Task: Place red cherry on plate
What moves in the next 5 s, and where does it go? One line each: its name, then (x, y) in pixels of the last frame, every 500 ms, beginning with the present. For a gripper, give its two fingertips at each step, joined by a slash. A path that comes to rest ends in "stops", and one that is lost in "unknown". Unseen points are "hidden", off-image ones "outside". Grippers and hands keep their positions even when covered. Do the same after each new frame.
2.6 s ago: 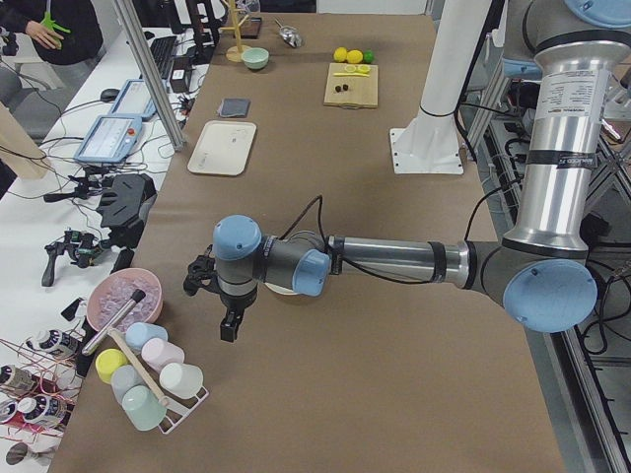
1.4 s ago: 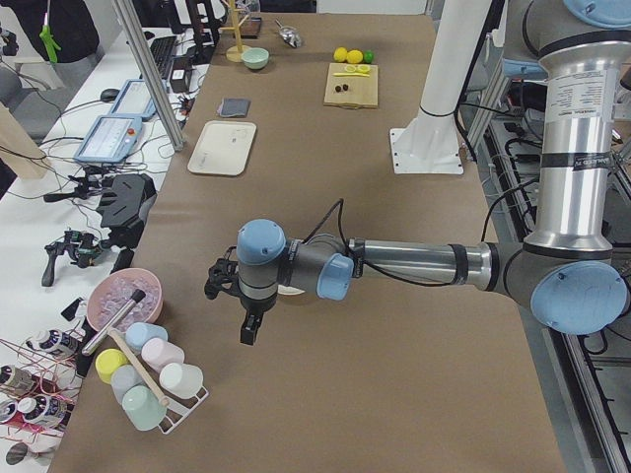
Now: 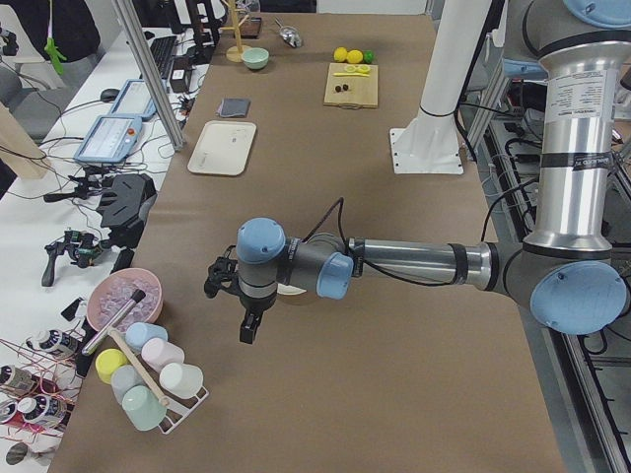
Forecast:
round cream plate: (292, 269) (292, 269) (292, 269) (292, 269) (292, 269) (294, 267) (297, 262) (301, 257) (302, 255) (299, 246) (291, 223)
robot's left gripper: (250, 339)/(262, 305) (250, 339)/(262, 306) (250, 333)/(262, 300) (246, 313)/(264, 284) (263, 298)/(276, 271) (275, 301)/(287, 277) (281, 297)/(288, 281) (289, 289)/(291, 284) (289, 287)/(291, 282) (286, 277)/(287, 274) (277, 249)/(278, 247)

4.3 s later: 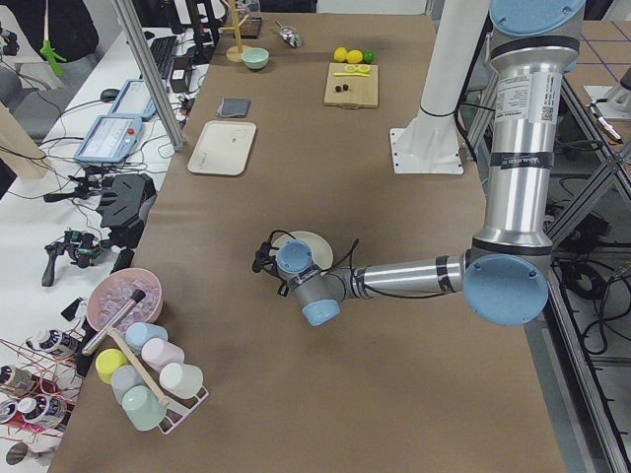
round cream plate: (303, 254) (295, 235) (285, 204) (285, 167) (297, 137) (302, 140) (303, 144) stops
robot's left gripper: (288, 282)/(290, 279) (283, 263)/(284, 261) (271, 224)/(271, 222) (280, 178)/(280, 176) (299, 160)/(298, 158) (304, 162)/(304, 160) (304, 163)/(304, 162) (294, 168)/(294, 151) (275, 174)/(277, 151) (268, 177)/(271, 154) (267, 177)/(271, 155)
robot's right gripper: (316, 6)/outside (316, 7)/outside (316, 7)/outside (315, 6)/outside (307, 11)/(308, 4) (305, 37)/(306, 31) (309, 57)/(311, 50) (317, 71)/(318, 63) (328, 84)/(325, 75) (336, 94)/(331, 84) (337, 93)/(335, 88)

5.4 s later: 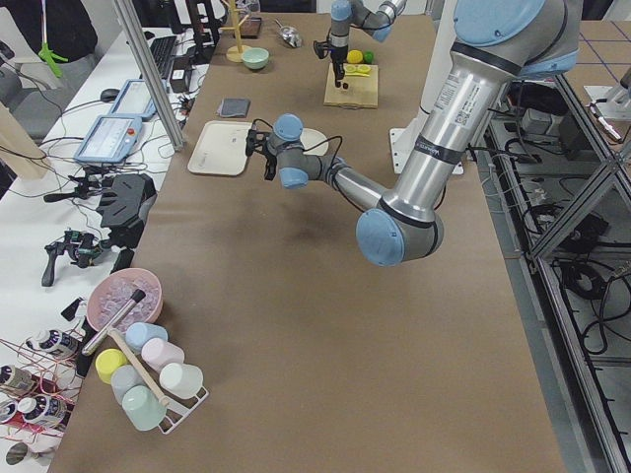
pair of dark red cherries: (341, 86) (331, 91) (321, 97) (310, 110) (305, 124) (303, 135) (302, 146) stops
robot's left gripper: (266, 177)/(269, 155) (255, 187)/(259, 165) (243, 220)/(248, 198) (237, 249)/(241, 224) (232, 278)/(239, 251) (234, 283)/(241, 256) (237, 285)/(243, 258) (236, 288)/(242, 258) (233, 293)/(240, 262) (222, 314)/(232, 281) (220, 317)/(232, 284)
robot's right gripper: (336, 88)/(335, 86) (324, 89)/(324, 87) (316, 95)/(315, 93) (301, 110)/(301, 108) (294, 127)/(295, 124) (295, 139)/(295, 136) (293, 141)/(296, 133) (287, 112)/(291, 102) (291, 63)/(292, 52) (302, 31)/(301, 20) (317, 10)/outside

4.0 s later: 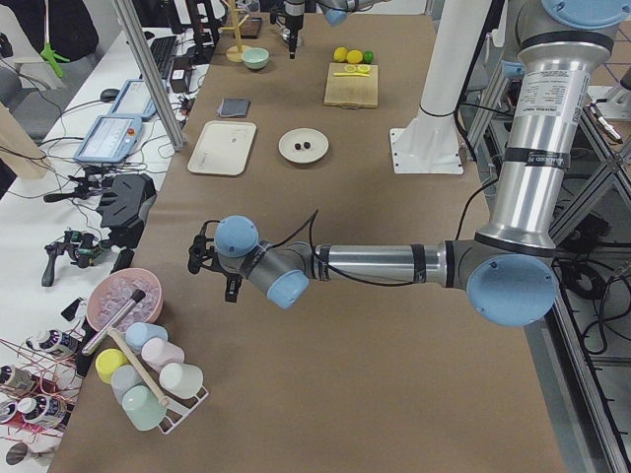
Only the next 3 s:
robot's left gripper: (233, 293)/(240, 262) (222, 314)/(232, 281) (220, 317)/(232, 284) (239, 318)/(249, 285) (248, 324)/(257, 290) stops
robot's right gripper: (291, 63)/(292, 52) (302, 31)/(301, 20) (317, 10)/outside (327, 6)/outside (330, 5)/outside (324, 2)/outside (320, 2)/outside

